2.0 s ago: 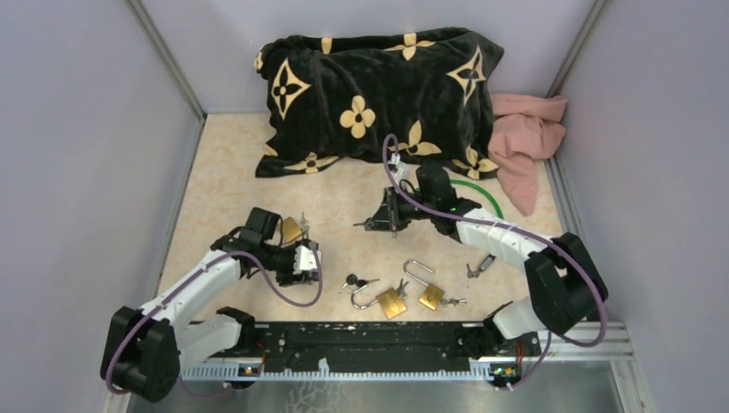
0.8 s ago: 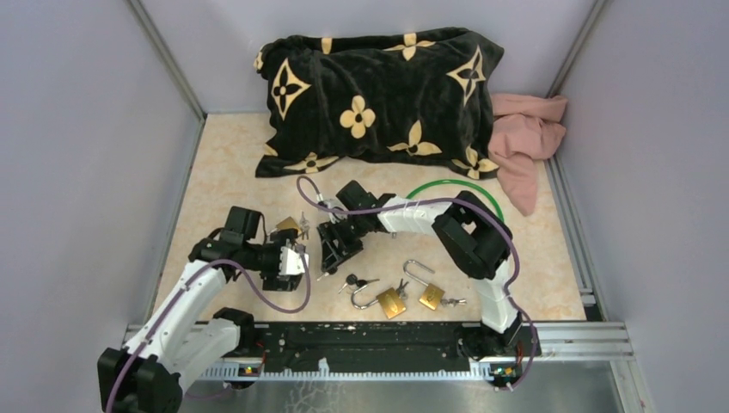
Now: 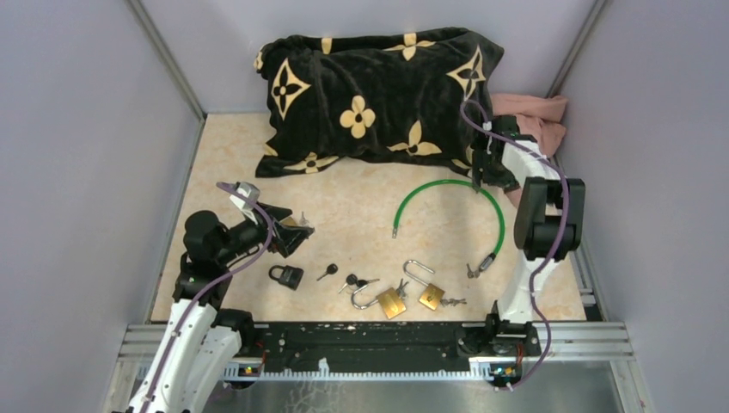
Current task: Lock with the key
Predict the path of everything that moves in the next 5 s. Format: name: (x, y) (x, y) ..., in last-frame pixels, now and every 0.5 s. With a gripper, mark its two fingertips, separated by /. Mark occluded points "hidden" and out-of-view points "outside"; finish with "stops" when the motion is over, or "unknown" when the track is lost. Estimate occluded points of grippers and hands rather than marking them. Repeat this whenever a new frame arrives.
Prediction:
green cable lock: (458, 217) (458, 212) (441, 208) (403, 206) (379, 208) (364, 204) (352, 206) (348, 209) (348, 195) (340, 175) (323, 165)
robot's left gripper: (292, 211)/(311, 227) (291, 207)/(310, 224) (300, 212)/(314, 231) (331, 179)/(342, 207) (355, 197)/(356, 202) (341, 185)/(342, 189) (326, 202)/(327, 206) (325, 206)/(325, 210) (326, 215)/(328, 229) (328, 230)/(329, 234) (320, 206)/(320, 209)
robot's right gripper: (479, 192)/(504, 192) (491, 201)/(492, 201) (477, 190)/(479, 189) (431, 174)/(432, 172) (404, 174)/(404, 172) (397, 194)/(419, 165) (397, 226)/(404, 204) (389, 217)/(390, 215) (391, 194)/(391, 193) (386, 181)/(387, 179) (361, 193)/(361, 191)

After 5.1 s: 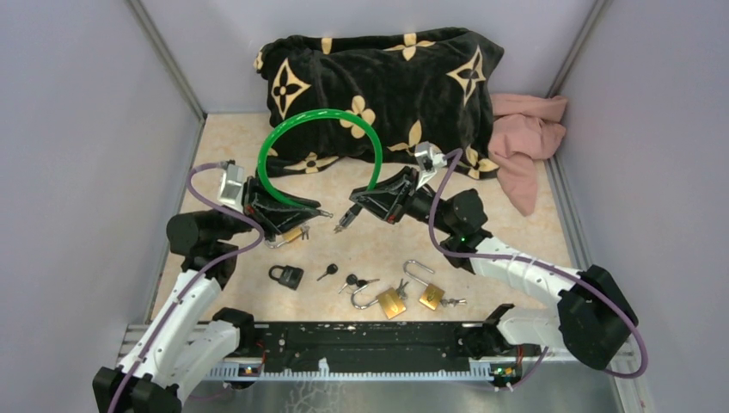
green cable lock: (319, 163) (312, 160) (313, 161) (314, 161) (317, 154) (324, 138) (328, 132) (330, 131) (330, 132) (329, 133) (324, 135)
robot's left gripper: (318, 204)/(319, 208) (320, 204)/(320, 207) (321, 199)/(321, 203) (321, 198)/(321, 201) (324, 197)/(324, 200) (332, 180)/(333, 183) (347, 175)/(348, 179) (348, 173)/(352, 182) (342, 174)/(352, 205) (348, 184)/(354, 210) (344, 204)/(348, 232)
robot's right gripper: (351, 193)/(352, 191) (339, 186)/(339, 183) (337, 187)/(338, 185) (337, 188)/(338, 185) (335, 185)/(336, 182) (341, 163)/(343, 161) (352, 149)/(353, 148) (353, 152)/(355, 151) (352, 154)/(353, 154) stops

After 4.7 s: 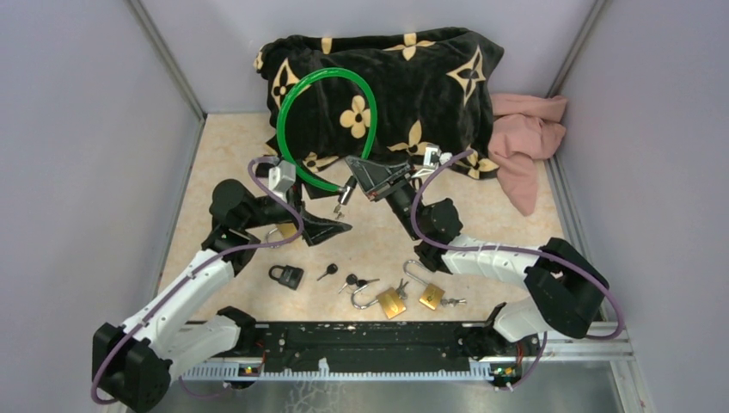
green cable lock: (327, 135) (322, 135) (329, 128) (337, 119) (341, 121) (341, 128) (348, 143) (359, 167) (411, 173) (423, 164) (390, 175)
robot's left gripper: (346, 191)/(350, 224) (343, 204)/(347, 221) (344, 206)/(344, 206) (335, 185)/(335, 185) (322, 175)/(322, 175) (320, 181)/(320, 181) (321, 190)/(321, 190) (322, 204)/(322, 204) (316, 211)/(316, 211) (318, 195)/(321, 217) (341, 176)/(354, 218)
robot's right gripper: (348, 156)/(349, 156) (347, 157)/(348, 157) (350, 154)/(351, 153) (352, 148)/(353, 148) (349, 149)/(350, 149) (346, 151)/(346, 151) (352, 162)/(353, 163) (357, 178)/(358, 179) (389, 166)/(389, 166) (419, 139)/(419, 141) (370, 162)/(371, 163)

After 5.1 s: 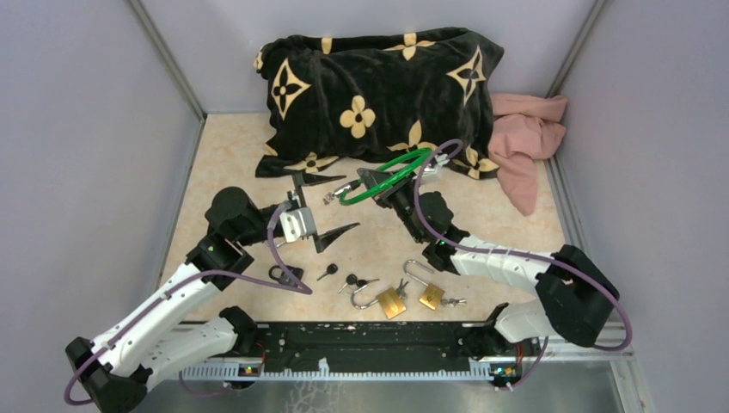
green cable lock: (382, 178) (367, 188) (354, 200) (350, 212) (349, 226) (355, 234) (364, 239) (364, 231) (366, 214) (369, 212) (373, 216)
robot's left gripper: (347, 178)/(358, 221) (347, 183)/(347, 185) (338, 204)/(339, 207) (340, 222)/(341, 225) (341, 228)/(342, 230) (340, 229)/(341, 233) (317, 241)/(319, 266) (303, 227)/(308, 255) (318, 217)/(327, 229) (306, 208)/(315, 208) (321, 207)/(325, 208)
robot's right gripper: (360, 170)/(362, 170) (342, 179)/(344, 180) (360, 236)/(375, 220) (379, 231)/(388, 186) (353, 239)/(349, 201) (350, 229)/(350, 225) (361, 232)/(361, 228) (369, 227)/(369, 223) (385, 207)/(386, 203) stops

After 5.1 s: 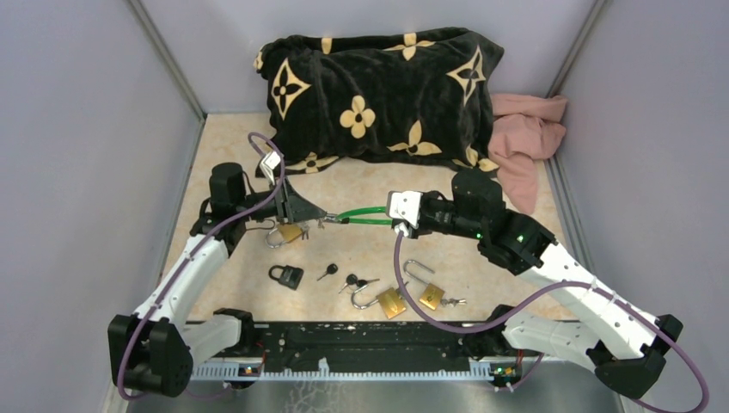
green cable lock: (374, 217) (374, 219) (374, 221) (371, 218) (368, 216) (366, 222) (362, 224) (357, 228) (361, 236) (372, 257) (375, 278)
robot's left gripper: (322, 212)/(325, 212) (323, 218)/(324, 218) (324, 222)/(324, 222) (314, 224)/(314, 224) (311, 223)/(311, 223) (317, 231)/(317, 231) (319, 231)/(319, 231) (314, 225)/(314, 225) (308, 219)/(308, 219) (308, 219)/(308, 219) (313, 213)/(313, 213)
robot's right gripper: (387, 208)/(387, 203) (387, 208)/(388, 203) (388, 207)/(388, 202) (398, 201)/(398, 197) (396, 206)/(397, 201) (394, 210)/(394, 205) (389, 210)/(390, 206) (381, 228)/(382, 224) (373, 258)/(378, 233) (367, 255)/(370, 221) (348, 233)/(353, 202)

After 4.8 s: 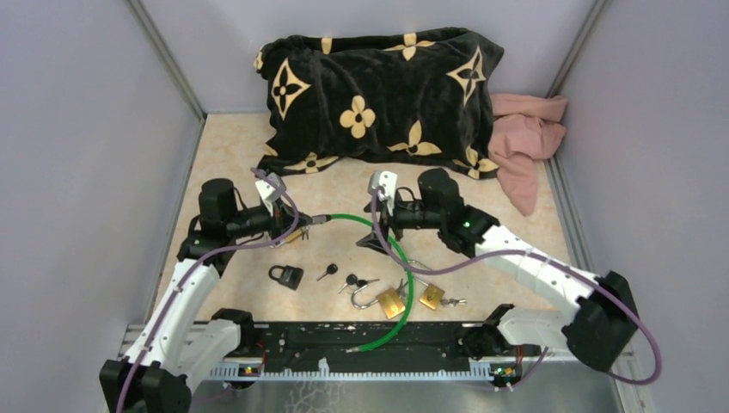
green cable lock: (375, 277) (375, 279) (375, 280) (370, 273) (365, 248) (360, 235) (353, 232) (347, 227) (341, 210) (340, 207) (330, 195)
robot's left gripper: (311, 219)/(311, 219) (314, 213)/(314, 213) (313, 210)/(313, 210) (311, 213)/(311, 213) (302, 210)/(310, 246) (309, 199)/(317, 226) (321, 226)/(321, 227) (316, 223)/(317, 225) (309, 219)/(310, 221) (307, 217)/(308, 219) (303, 213)/(304, 215)
robot's right gripper: (356, 242)/(363, 210) (344, 230)/(346, 209) (367, 235)/(370, 227) (382, 231)/(383, 228) (377, 208)/(379, 204) (363, 194)/(363, 190) (346, 193)/(345, 188) (357, 223)/(373, 189) (381, 236)/(405, 228) (373, 229)/(392, 226) (355, 192)/(357, 191)

